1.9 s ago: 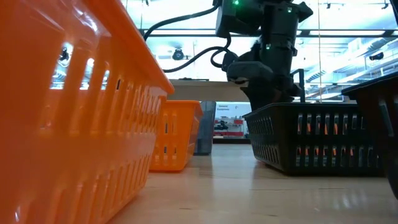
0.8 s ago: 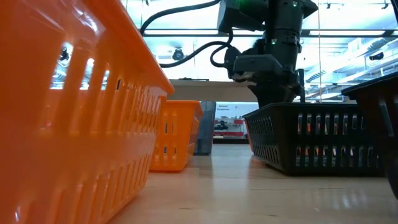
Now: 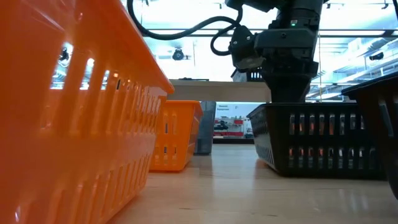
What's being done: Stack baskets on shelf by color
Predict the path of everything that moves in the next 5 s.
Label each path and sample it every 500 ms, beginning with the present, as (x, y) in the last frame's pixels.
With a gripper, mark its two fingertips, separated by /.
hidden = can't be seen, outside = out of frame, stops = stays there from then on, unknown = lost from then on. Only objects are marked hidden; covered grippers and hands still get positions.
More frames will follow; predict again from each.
orange slotted basket: (297, 132) (297, 132) (298, 132) (298, 132) (300, 132) (301, 132) (288, 126) (260, 85) (228, 38) (211, 28) (208, 37)
black slotted basket: (322, 140) (324, 141) (326, 141) (326, 141) (327, 141) (328, 141) (330, 141) (334, 139) stops
robot's right gripper: (281, 132)/(281, 132) (283, 132)/(283, 132) (285, 132)/(285, 132) (286, 132)/(286, 132) (288, 132)/(288, 132) (290, 132)/(290, 132) (280, 128)/(280, 129) (245, 53)/(245, 55) (230, 1)/(230, 3) outside (201, 24)/(201, 24)

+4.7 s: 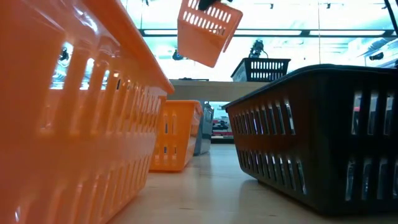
orange slotted basket: (208, 30) (207, 41) (207, 53) (210, 61) (212, 66) stops
robot's right gripper: (202, 9)/(202, 9) (201, 27)/(201, 27) (201, 39)/(201, 40) (205, 56)/(206, 56) (205, 56)/(205, 57) (201, 54)/(202, 55) (193, 49)/(195, 51) (162, 22)/(167, 26) (150, 1)/(155, 9) outside/(174, 13) outside

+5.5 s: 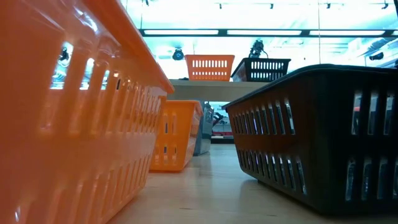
translucent gray basket: (175, 125) (175, 125) (175, 125) (175, 125) (175, 125) (176, 126) (179, 128) (179, 128) (179, 128) (182, 122) (190, 110)
robot's left gripper: (98, 9)/outside (98, 9)/outside (98, 9)/outside (98, 9)/outside (98, 8)/outside (98, 9)/outside (96, 3)/outside outside outside outside outside
robot's right gripper: outside outside outside (228, 76)/(214, 70) (200, 94)/(190, 86) (204, 104)/(194, 97) (193, 83)/(184, 75) (205, 92)/(196, 86) (223, 100)/(208, 92) (220, 123)/(207, 114) (205, 97)/(204, 96)

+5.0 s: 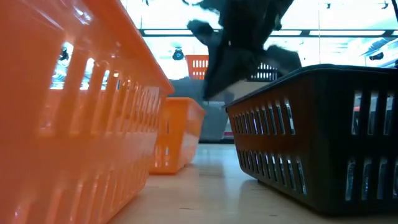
orange slotted basket: (210, 68) (210, 68) (210, 68) (210, 68) (211, 68) (219, 68) (223, 68) stops
orange slotted basket: (152, 135) (121, 134) stops
translucent gray basket: (190, 110) (152, 14) (134, 2) (149, 10) (152, 24) (163, 50) (170, 57) (171, 58) (167, 63) (168, 61) (169, 60)
black slotted basket: (261, 70) (261, 70) (261, 70) (261, 70) (262, 70) (267, 70) stops
robot's left gripper: outside (97, 5)/outside outside outside outside stops
robot's right gripper: (205, 97)/(204, 96) outside outside outside (162, 18)/(162, 18) (172, 34)/(173, 35) (168, 27)/(168, 28) (188, 50)/(187, 49) (187, 49)/(186, 48) (186, 55)/(185, 55) (182, 51)/(180, 52)

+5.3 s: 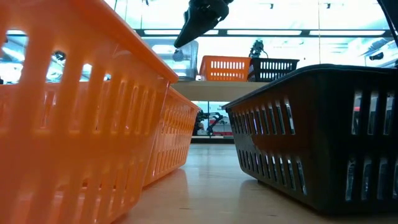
robot's left gripper: outside outside outside outside outside outside (135, 9)/(140, 4) (161, 20)/(164, 11) (140, 1)/outside (78, 64)/(86, 56) (78, 101)/(91, 99)
robot's right gripper: (177, 45)/(175, 45) (169, 40)/(169, 41) (167, 39)/(167, 39) outside (208, 5)/(204, 16) (162, 35)/(160, 38) (158, 50)/(158, 49) (158, 45)/(159, 52) outside outside outside

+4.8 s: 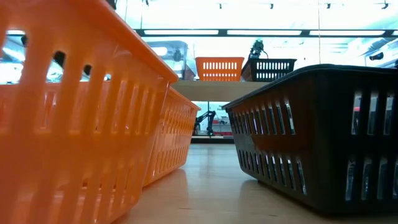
translucent gray basket: hidden hidden hidden (47, 70) (78, 28) (80, 26) (103, 20) (130, 12) (157, 4) (157, 16) (157, 29)
robot's left gripper: (80, 87)/(93, 81) (80, 117)/(94, 117) (69, 134)/(70, 134) (62, 73)/(62, 73) outside outside outside outside outside (161, 18)/(161, 17) (158, 32)/(158, 32)

